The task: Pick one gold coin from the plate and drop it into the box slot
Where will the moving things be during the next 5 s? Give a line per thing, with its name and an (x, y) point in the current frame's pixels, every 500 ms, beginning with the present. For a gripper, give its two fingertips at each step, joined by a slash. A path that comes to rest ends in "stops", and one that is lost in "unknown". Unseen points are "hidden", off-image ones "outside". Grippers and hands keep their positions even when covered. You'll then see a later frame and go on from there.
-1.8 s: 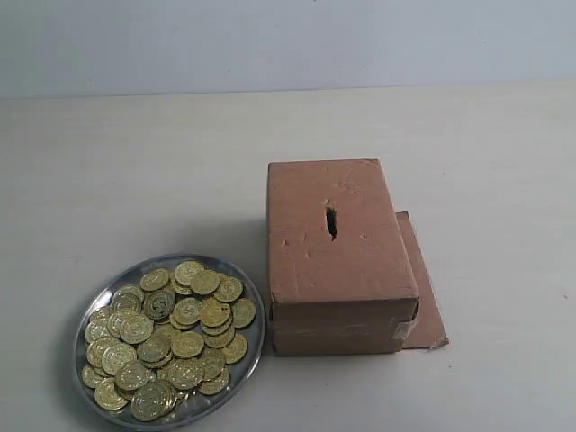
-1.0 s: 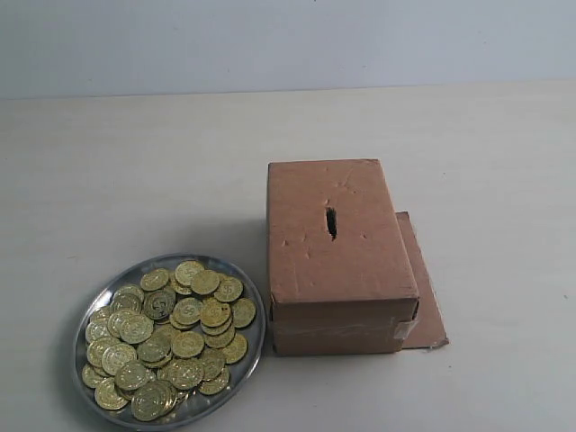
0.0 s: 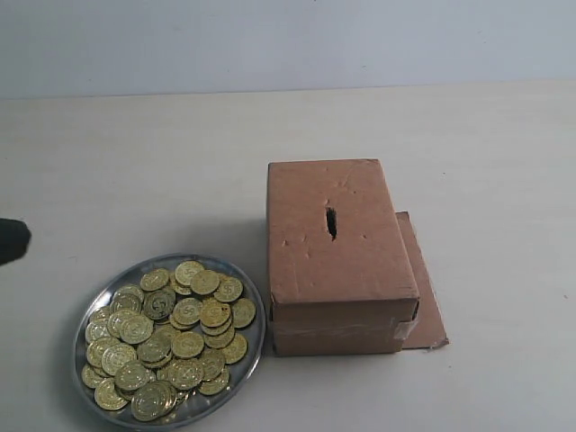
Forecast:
robot's left gripper: (24, 238)/(24, 238) (84, 330)/(84, 331) (113, 351)/(113, 351) (156, 342)/(109, 364) (179, 353)/(114, 372) (187, 375)/(122, 388) (183, 384)/(117, 400) (182, 383)/(125, 397) (179, 389)/(123, 402) (177, 386)/(121, 403) (174, 388)/(119, 404)
robot's right gripper: outside (401, 239)/(401, 239) (390, 241)/(391, 241) stops

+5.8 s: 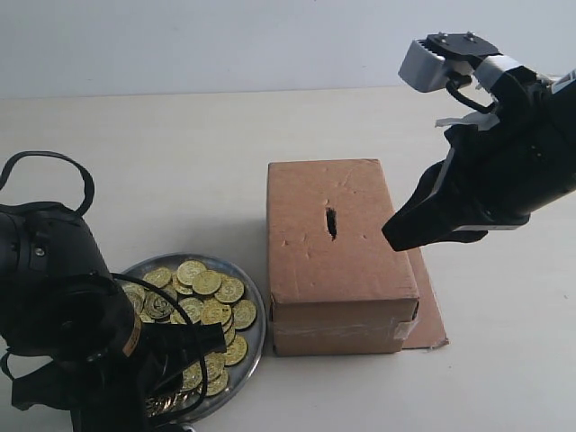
gold coin: (148, 403) (148, 403) hidden hidden (210, 219) (221, 219) (233, 217) (238, 211) (276, 197) (329, 195) (338, 216)
robot's left gripper: (174, 389)/(130, 402) (174, 389)/(130, 402) (179, 343)/(137, 367) (176, 212)/(172, 260) (206, 195)/(208, 247) (215, 188)/(217, 239) (233, 190)/(233, 243) (244, 176)/(246, 229) (226, 164)/(227, 236) (155, 179)/(162, 217) (128, 215)/(131, 242)
robot's right gripper: (390, 238)/(390, 238) (390, 238)/(390, 238) (379, 230)/(379, 230) (310, 190)/(310, 190) (231, 240)/(263, 248) (220, 198)/(254, 209) (223, 198)/(256, 209) (236, 200)/(237, 201) (254, 183)/(255, 183) (343, 176)/(343, 176) (333, 216)/(334, 216)

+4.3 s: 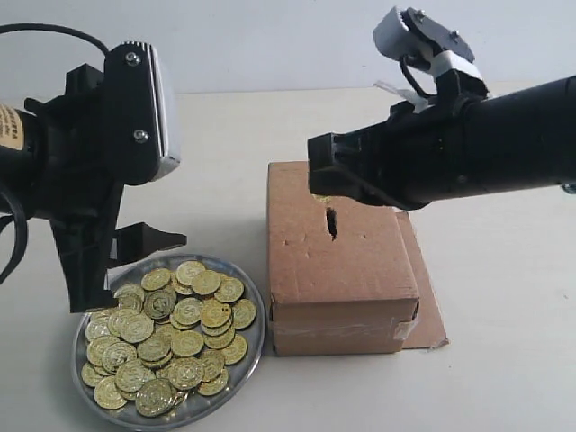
gold coin: (325, 187) (335, 208) (333, 212) (332, 213) (338, 220) hidden hidden hidden hidden hidden hidden
robot's left gripper: (175, 165)/(182, 241) (129, 215)/(132, 241) (127, 217)/(130, 243) (127, 217)/(130, 243) (127, 217)/(130, 243) (127, 217)/(130, 243) (77, 176)/(79, 181) outside outside (5, 321)/(5, 322) (5, 321)/(5, 322)
robot's right gripper: (313, 183)/(314, 183) (350, 214)/(350, 214) (326, 210)/(327, 211) (326, 213)/(327, 213) (334, 216)/(335, 216) (313, 208)/(340, 212) outside outside outside outside outside

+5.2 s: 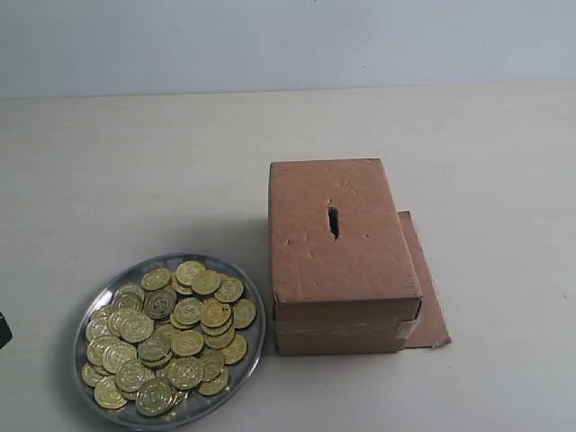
robot's left gripper: (5, 321)/(5, 322) (5, 322)/(5, 322) (5, 322)/(5, 322) (5, 322)/(5, 322) (5, 322)/(6, 323) outside outside outside outside outside outside

